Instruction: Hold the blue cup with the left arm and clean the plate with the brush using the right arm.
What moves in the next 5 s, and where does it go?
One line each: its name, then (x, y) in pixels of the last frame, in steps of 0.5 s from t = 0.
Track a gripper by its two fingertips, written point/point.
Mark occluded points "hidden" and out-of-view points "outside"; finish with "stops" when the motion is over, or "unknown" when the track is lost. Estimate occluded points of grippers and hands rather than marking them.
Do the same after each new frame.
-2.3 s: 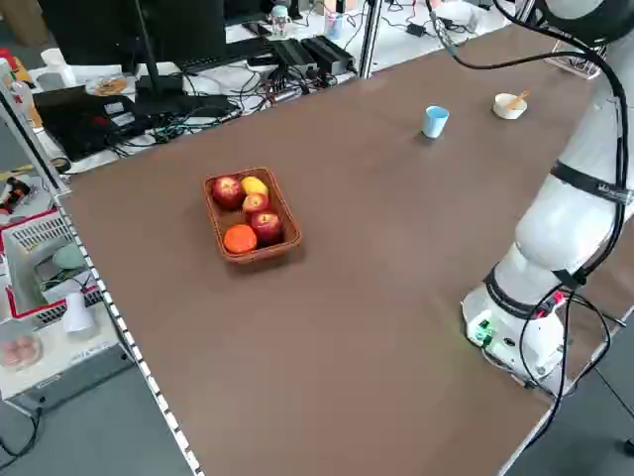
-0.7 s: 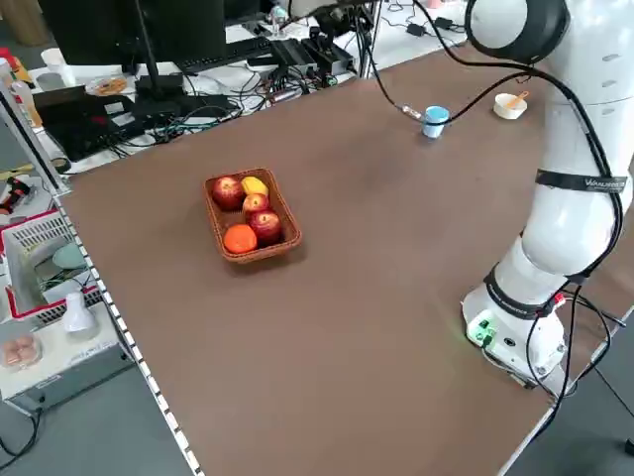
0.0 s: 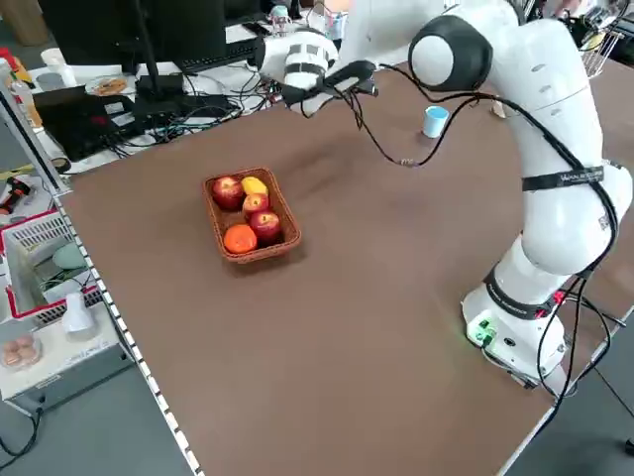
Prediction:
left gripper: (349, 87)/(377, 93) (371, 96)/(395, 105) (393, 105)/(414, 117) (411, 112)/(429, 126) (417, 113)/(434, 128) (422, 113)/(439, 129) (426, 113)/(443, 130) stops
right gripper: (543, 52)/(559, 62) (537, 63)/(552, 75) (531, 75)/(545, 87) (525, 85)/(539, 96) (522, 86)/(536, 98) (519, 87)/(532, 99) (518, 88)/(531, 99) stops

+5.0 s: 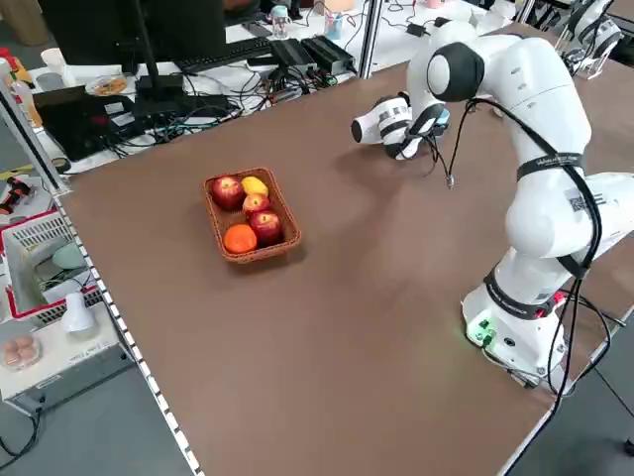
right gripper: (521, 91)/(527, 97) (522, 92)/(526, 97) (522, 92)/(526, 96) (522, 91)/(526, 95) (521, 85)/(525, 89) (520, 76)/(524, 80) (519, 67)/(523, 71) (509, 59)/(513, 63) (497, 57)/(501, 61) (487, 59)/(491, 63) (477, 61)/(481, 65)

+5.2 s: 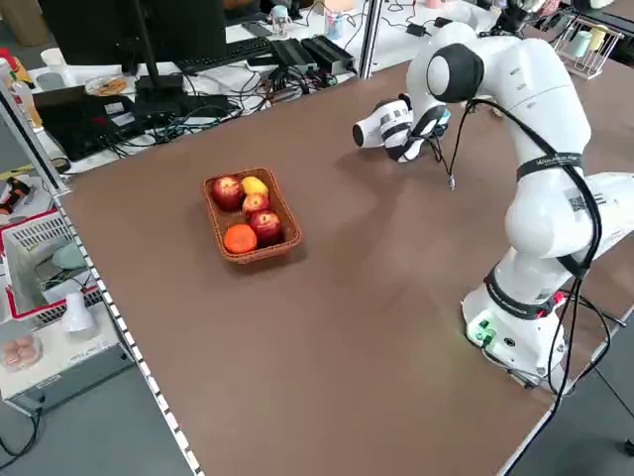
right gripper: (473, 61)/(477, 65) (466, 62)/(470, 66) (460, 62)/(464, 66) (456, 64)/(460, 68) (455, 67)/(459, 71) (454, 71)/(458, 75) (454, 73)/(457, 77) (453, 76)/(457, 80) (451, 81)/(455, 85) (450, 86)/(454, 90) (449, 90)/(453, 94)

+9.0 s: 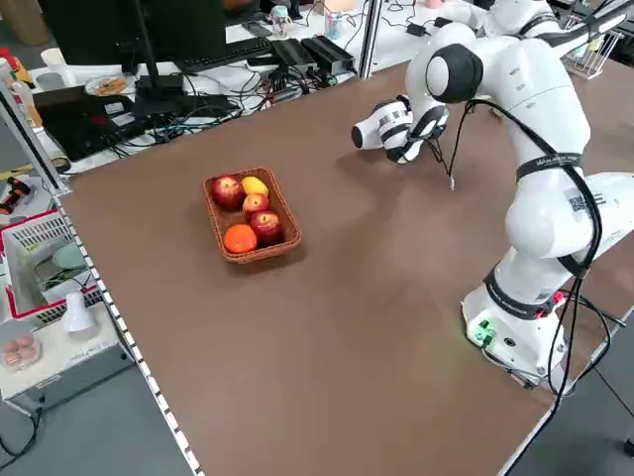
left gripper: (432, 117)/(446, 129) (431, 117)/(445, 129) (431, 117)/(445, 129) (429, 116)/(445, 130) (427, 114)/(444, 131) (424, 115)/(441, 131) (421, 115)/(438, 131) (405, 113)/(424, 128) (387, 110)/(406, 125) (369, 107)/(388, 122) (353, 97)/(382, 98)
right gripper: (448, 95)/(452, 99) (448, 94)/(452, 98) (448, 93)/(452, 97) (450, 83)/(454, 87) (454, 70)/(458, 74) (463, 60)/(467, 64) (472, 50)/(476, 54) (484, 46)/(488, 50) (498, 44)/(502, 48) (511, 42)/(515, 46) (518, 44)/(522, 48)

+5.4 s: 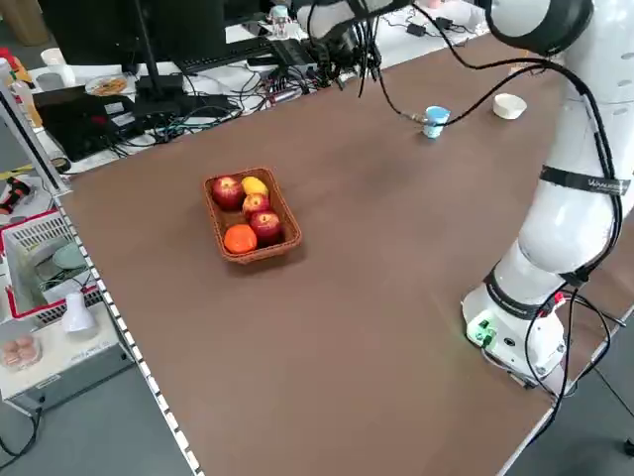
wooden-handled brush: (519, 62) (520, 68) (520, 73) (518, 79) (515, 84) (514, 87) (514, 89) (513, 92) (512, 96) stops
left gripper: (341, 89)/(376, 79) (333, 68)/(368, 62) (326, 49)/(360, 44) (327, 36)/(359, 28) (328, 26)/(358, 15) (327, 27)/(358, 17) (332, 16)/(363, 8) (329, 13)/(361, 6) (321, 16)/(352, 8) stops
right gripper: (524, 47)/(528, 50) (526, 50)/(530, 53) (527, 55)/(531, 57) (524, 59)/(528, 62) (521, 64)/(525, 67) (522, 67)/(526, 70) (521, 71)/(525, 74) (520, 74)/(524, 77) (518, 78)/(522, 81) stops

